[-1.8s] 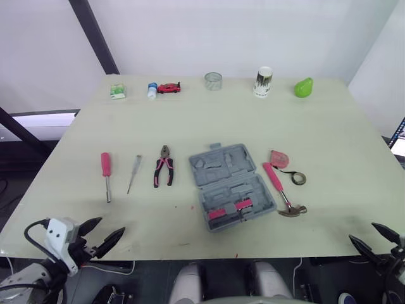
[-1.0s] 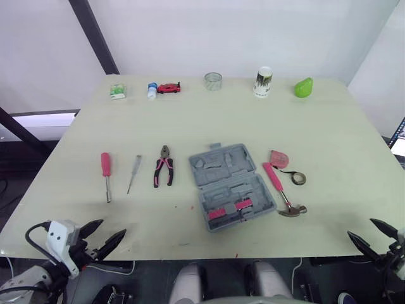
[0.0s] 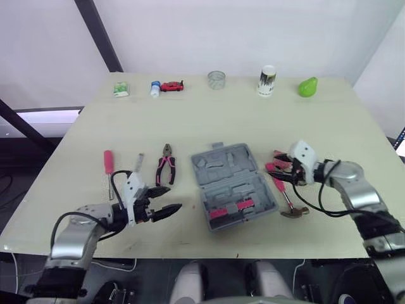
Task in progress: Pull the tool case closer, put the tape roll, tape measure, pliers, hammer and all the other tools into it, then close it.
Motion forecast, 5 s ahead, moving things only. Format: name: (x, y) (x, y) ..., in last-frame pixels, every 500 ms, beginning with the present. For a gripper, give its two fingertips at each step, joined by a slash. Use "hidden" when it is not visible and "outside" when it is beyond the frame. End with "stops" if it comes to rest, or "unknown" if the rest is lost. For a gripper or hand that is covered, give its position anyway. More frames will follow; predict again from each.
grey tool case: (232, 187) (232, 187) (232, 187) (232, 189) (233, 190) (232, 200) (232, 209) stops
left gripper: (171, 189)/(182, 205) (184, 193)/(184, 194) (193, 194)/(193, 196) (197, 192)/(197, 193) (202, 189)/(202, 190) (201, 194)/(201, 196) (202, 201)/(202, 202) stops
right gripper: (273, 157)/(266, 172) (261, 170)/(261, 172) (256, 172)/(256, 173) (256, 175)/(256, 176) (257, 178)/(257, 179) (260, 194)/(260, 195) (261, 202)/(261, 204) stops

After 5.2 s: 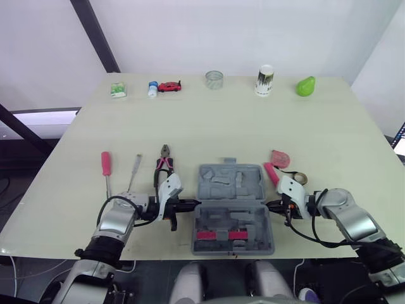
grey tool case: (233, 210) (232, 211) (231, 213) (232, 218) (234, 220) (234, 223) (234, 226) (234, 228) stops
left gripper: (201, 202)/(201, 203) (201, 203)/(201, 205) (200, 205)/(200, 206) (200, 209)/(200, 211) (201, 212)/(201, 213) (201, 214)/(201, 215) (201, 217)/(201, 219) (201, 219)/(201, 220) stops
right gripper: (265, 204)/(265, 205) (264, 204)/(264, 205) (264, 208)/(264, 209) (262, 210)/(262, 212) (263, 212)/(263, 213) (263, 215)/(263, 217) (265, 218)/(265, 219) (265, 221)/(265, 222) stops

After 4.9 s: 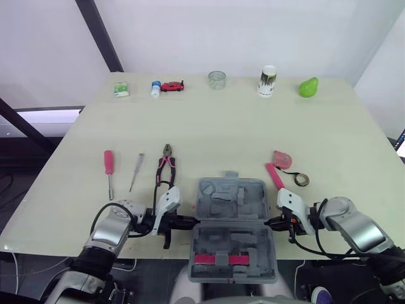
black tape roll: (301, 179) (301, 179) (301, 179) (301, 179) (301, 179) (301, 179) (301, 179) (301, 179) (301, 179) (302, 181) (281, 172)
left gripper: (201, 221)/(201, 222) (200, 221)/(200, 222) (181, 210)/(182, 212) (154, 203)/(157, 206) (95, 210)/(104, 213) (90, 207)/(109, 218) (140, 184)/(151, 205) (178, 180)/(181, 210) (191, 177)/(192, 212) (198, 175)/(198, 212) (179, 178)/(184, 211)
right gripper: (264, 222)/(264, 224) (263, 222)/(263, 223) (281, 217)/(281, 218) (308, 213)/(307, 216) (371, 217)/(365, 220) (383, 211)/(360, 220) (351, 180)/(333, 199) (320, 171)/(312, 195) (302, 175)/(302, 201) (300, 175)/(301, 187) (279, 167)/(281, 177)

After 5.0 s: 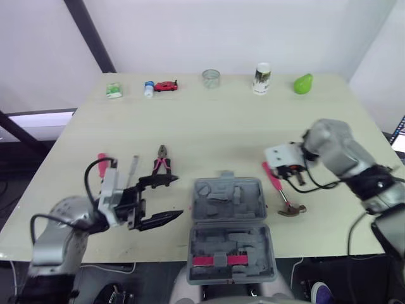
black tape roll: (281, 172) (239, 181) (206, 189) stops
left gripper: (179, 178)/(184, 211) (159, 178)/(168, 206) (144, 175)/(156, 201) (145, 177)/(157, 202) (145, 177)/(157, 202) (146, 178)/(158, 202) (147, 178)/(158, 203) (147, 176)/(157, 202) (147, 175)/(157, 202) (147, 174)/(155, 201) (146, 174)/(154, 200)
right gripper: (279, 167)/(281, 177) (237, 176)/(241, 187) (203, 184)/(208, 195) (201, 185)/(206, 196) (200, 184)/(204, 196) (199, 183)/(207, 199) (202, 180)/(210, 198) (209, 177)/(212, 190) (214, 175)/(212, 184) (209, 180)/(207, 189) (205, 185)/(203, 193)

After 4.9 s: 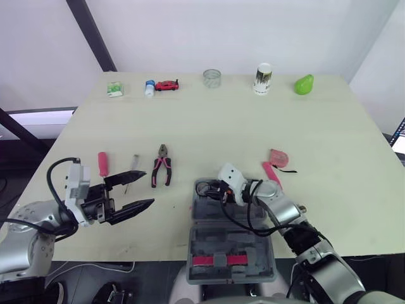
left gripper: (147, 173)/(154, 199) (144, 177)/(152, 202) (125, 186)/(137, 206) (95, 199)/(113, 212) (78, 208)/(98, 219) (119, 190)/(133, 211) (150, 181)/(159, 207) (170, 176)/(176, 206) (171, 174)/(176, 204) stops
right gripper: (205, 185)/(203, 193) (206, 183)/(204, 193) (258, 191)/(249, 201) (345, 205)/(324, 216) (373, 211)/(349, 221) (341, 185)/(319, 196) (302, 172)/(292, 181) (273, 167)/(274, 172) (281, 174)/(281, 175) (288, 178)/(288, 180) (282, 175)/(282, 177)

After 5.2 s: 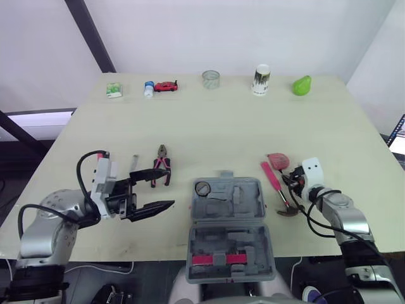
pink tape measure: (278, 161) (280, 162) (301, 182) (315, 213) (321, 226) (322, 227) (322, 227) (322, 226) (332, 221) (290, 195) (255, 193)
left gripper: (170, 172)/(175, 201) (174, 170)/(178, 200) (185, 166)/(188, 197) (189, 171)/(190, 203) (188, 179)/(186, 214) (188, 177)/(182, 217) (192, 176)/(182, 218) (194, 177)/(181, 220) (192, 173)/(181, 215) (185, 171)/(180, 211) (177, 168)/(177, 207)
right gripper: (282, 174)/(282, 176) (282, 172)/(282, 174) (311, 193)/(311, 195) (312, 226)/(312, 229) (319, 241)/(312, 250) (330, 224)/(320, 245) (327, 213)/(321, 241) (319, 214)/(315, 238) (327, 209)/(326, 234) (286, 182)/(285, 208) (252, 181)/(251, 205)

